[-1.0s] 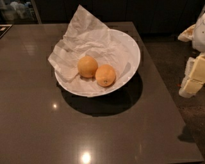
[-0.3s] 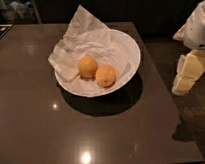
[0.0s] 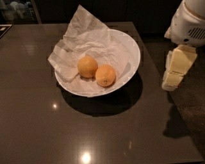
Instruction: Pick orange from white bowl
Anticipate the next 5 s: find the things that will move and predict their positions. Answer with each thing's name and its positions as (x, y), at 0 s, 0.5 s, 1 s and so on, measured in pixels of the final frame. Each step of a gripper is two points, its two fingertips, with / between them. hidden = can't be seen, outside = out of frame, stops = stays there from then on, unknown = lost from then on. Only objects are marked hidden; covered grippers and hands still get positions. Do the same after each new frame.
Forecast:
robot gripper: (168, 88)/(167, 78) (161, 86)/(160, 76) (143, 80)/(143, 70) (123, 77)/(123, 66) (108, 77)/(110, 66) (102, 79)/(104, 67) (99, 79)/(102, 67) (99, 80)/(102, 68) (99, 82)/(102, 69) (100, 82)/(103, 69) (100, 85)/(104, 71)

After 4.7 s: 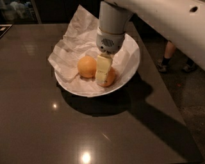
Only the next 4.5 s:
orange: (105, 75) (105, 75) (104, 77) (103, 78) (105, 75) (108, 68) (107, 64) (107, 61) (106, 61) (104, 61)
robot gripper: (100, 83)/(104, 70) (100, 85)/(104, 71) (102, 87)/(105, 75) (102, 88)/(105, 75) (104, 84)/(106, 72) (108, 78)/(110, 66) (107, 74)/(109, 62) (108, 72)/(109, 60) (106, 72)/(107, 60) (105, 74)/(106, 60)

